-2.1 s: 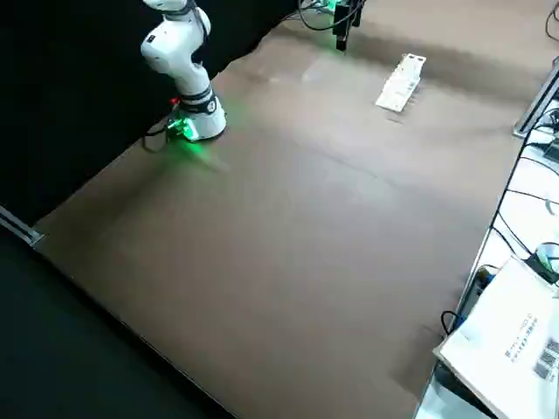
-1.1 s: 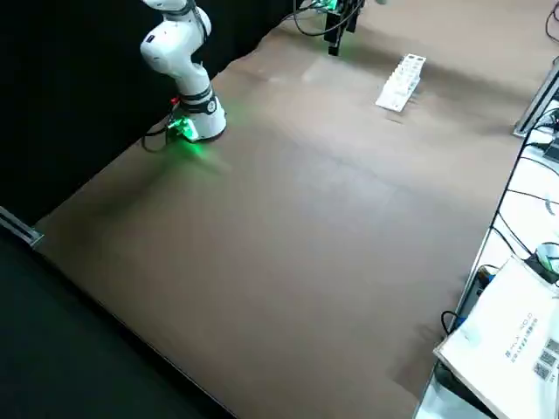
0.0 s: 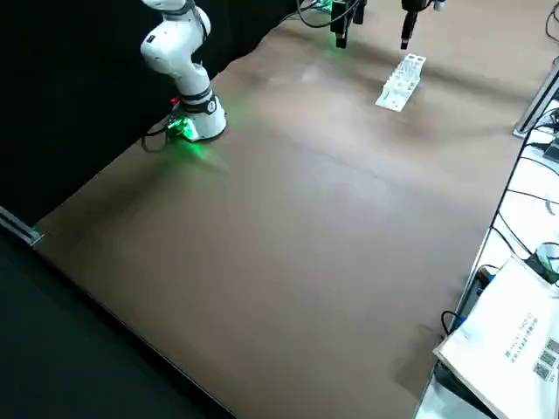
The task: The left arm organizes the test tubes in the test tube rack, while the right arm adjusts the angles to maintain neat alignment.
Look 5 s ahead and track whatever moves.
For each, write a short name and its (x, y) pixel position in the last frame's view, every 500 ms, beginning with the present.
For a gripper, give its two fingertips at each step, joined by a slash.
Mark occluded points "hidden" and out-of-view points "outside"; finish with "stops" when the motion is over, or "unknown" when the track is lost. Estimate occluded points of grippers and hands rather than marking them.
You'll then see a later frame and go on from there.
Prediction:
clear test tube: (401, 71) (401, 71) (401, 71) (401, 71) (401, 71) (401, 71) (401, 71) (402, 69) (404, 67) (406, 65) (413, 53)
left gripper: (341, 47)/(358, 24) (345, 47)/(362, 24) (349, 47)/(365, 24) (349, 51)/(365, 27) (347, 56)/(362, 33) (346, 58)/(361, 35) (346, 56)/(361, 33) (346, 54)/(361, 32) stops
right gripper: (404, 49)/(406, 40) (402, 54)/(405, 45) (401, 58)/(403, 50) (401, 60)/(403, 53) (401, 60)/(403, 54) (402, 61)/(404, 56) (402, 62)/(404, 58) (403, 61)/(405, 58) (405, 59)/(406, 56) (407, 57)/(408, 53) (415, 43)/(416, 40)

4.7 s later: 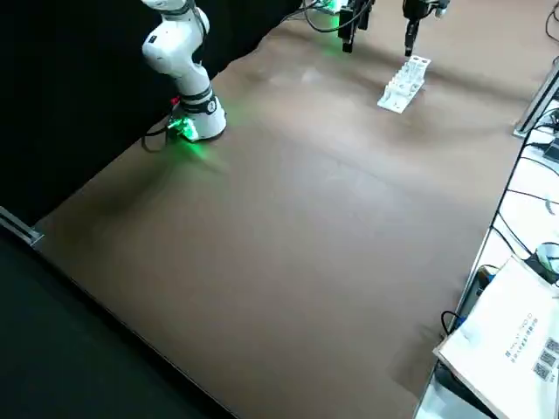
clear test tube: (406, 65) (417, 47) (422, 38) (420, 43) (418, 48) (417, 52) (414, 57) (412, 61) (411, 64) stops
left gripper: (347, 51)/(362, 29) (350, 53)/(366, 30) (352, 53)/(367, 31) (351, 53)/(367, 31) (351, 53)/(366, 31) (349, 54)/(365, 31) (348, 54)/(365, 31) (349, 53)/(365, 31) (349, 53)/(365, 31) (349, 53)/(365, 31) (358, 49)/(371, 30)
right gripper: (408, 56)/(409, 52) (418, 37)/(419, 33) (424, 28)/(425, 24) (422, 33)/(423, 30) (420, 39)/(421, 35) (418, 43)/(419, 39) (416, 47)/(417, 44) (413, 52)/(415, 49) (412, 57)/(414, 53) (411, 62)/(412, 58) (420, 52)/(422, 47)

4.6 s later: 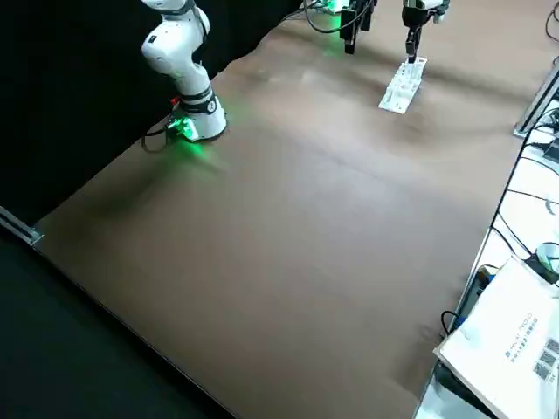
left gripper: (349, 53)/(365, 31) (361, 48)/(372, 30) (372, 42)/(379, 30) (382, 40)/(386, 31) (390, 44)/(393, 37) (399, 48)/(400, 42) (406, 49)/(405, 44) (411, 50)/(408, 44) (416, 52)/(411, 47) (419, 57)/(413, 52) (422, 57)/(415, 52)
right gripper: (411, 63)/(412, 58) (423, 50)/(424, 44) (435, 37)/(437, 29) (443, 28)/(445, 19) outside outside outside outside outside outside outside

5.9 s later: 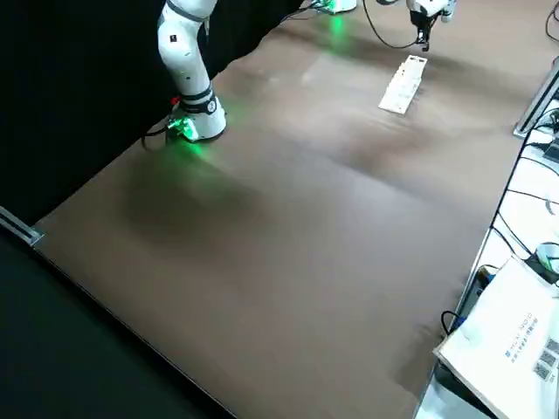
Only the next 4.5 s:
left gripper: (425, 51)/(418, 43) (420, 53)/(415, 47) (415, 55)/(412, 51) (417, 57)/(413, 52) (419, 59)/(414, 54) (423, 53)/(418, 48) (428, 41)/(424, 34) (420, 33)/(419, 24) (385, 37)/(390, 22) (350, 40)/(360, 19)

